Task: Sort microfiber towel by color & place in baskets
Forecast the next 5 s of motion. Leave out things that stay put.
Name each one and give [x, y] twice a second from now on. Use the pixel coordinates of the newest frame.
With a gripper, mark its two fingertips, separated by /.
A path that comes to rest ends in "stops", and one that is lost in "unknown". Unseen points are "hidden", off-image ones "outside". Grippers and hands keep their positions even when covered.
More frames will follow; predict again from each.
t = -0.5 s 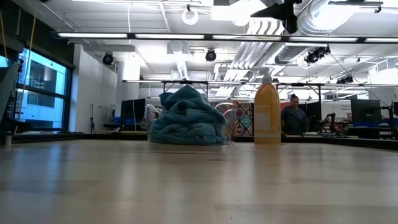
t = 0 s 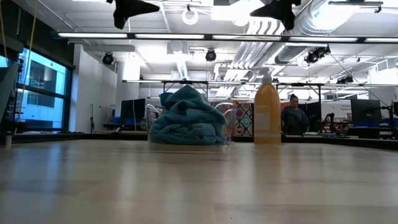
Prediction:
robot's left gripper: [160, 9]/outside [151, 4]/outside [142, 20]/[142, 19] [132, 48]/[132, 48] [129, 58]/[129, 58] [129, 59]/[129, 59] [128, 62]/[128, 62] [119, 60]/[119, 60] [110, 64]/[110, 64] [110, 60]/[110, 60] [110, 60]/[110, 60]
robot's right gripper: outside/[249, 15] outside/[248, 13] [247, 6]/[247, 8] outside outside outside [319, 25]/[319, 25] [316, 54]/[316, 54] stops

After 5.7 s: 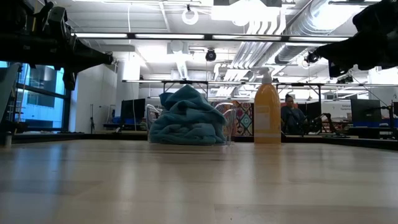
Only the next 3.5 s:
robot's left gripper: [110, 60]/[110, 60] [110, 60]/[110, 60] [108, 57]/[108, 57] [95, 48]/[95, 48] stops

